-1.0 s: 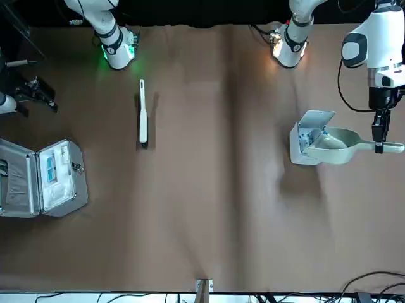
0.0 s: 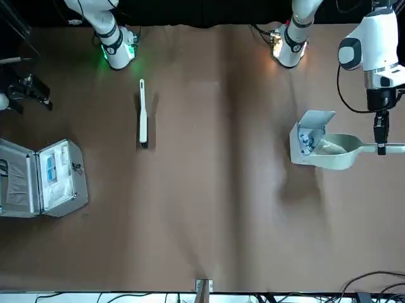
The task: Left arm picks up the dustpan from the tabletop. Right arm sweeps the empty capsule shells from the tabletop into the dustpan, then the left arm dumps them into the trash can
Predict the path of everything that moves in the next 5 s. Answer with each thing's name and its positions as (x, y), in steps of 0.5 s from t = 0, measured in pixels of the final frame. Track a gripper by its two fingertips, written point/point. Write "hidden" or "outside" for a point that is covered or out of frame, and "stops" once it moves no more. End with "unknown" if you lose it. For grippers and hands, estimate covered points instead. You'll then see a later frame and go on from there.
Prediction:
pale green dustpan: (342, 151) (340, 151) (338, 148) (338, 145) (340, 148) (342, 151) (346, 147) (352, 143) (362, 146) (368, 152) (366, 173)
right gripper: (382, 155)/(381, 149) (379, 152)/(378, 146) (375, 148)/(374, 142) (376, 146)/(375, 140) (377, 152)/(377, 145) (380, 157)/(379, 151) (386, 161)/(386, 155) (391, 167)/(393, 159) (401, 174)/(404, 166) outside outside

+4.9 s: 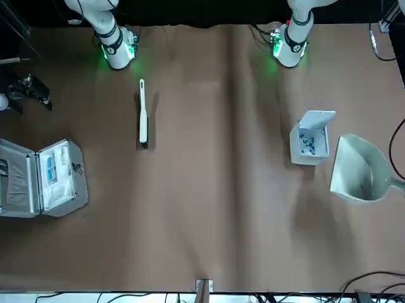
pale green dustpan: (367, 171) (361, 188) (356, 191) (351, 194) (350, 198) (348, 199) stops
right gripper: outside (397, 203)/(398, 194) (389, 203)/(390, 194) (383, 204)/(383, 196) (380, 207)/(381, 198) (378, 208)/(379, 199) (378, 212)/(378, 197) (389, 219)/(387, 194) outside outside outside

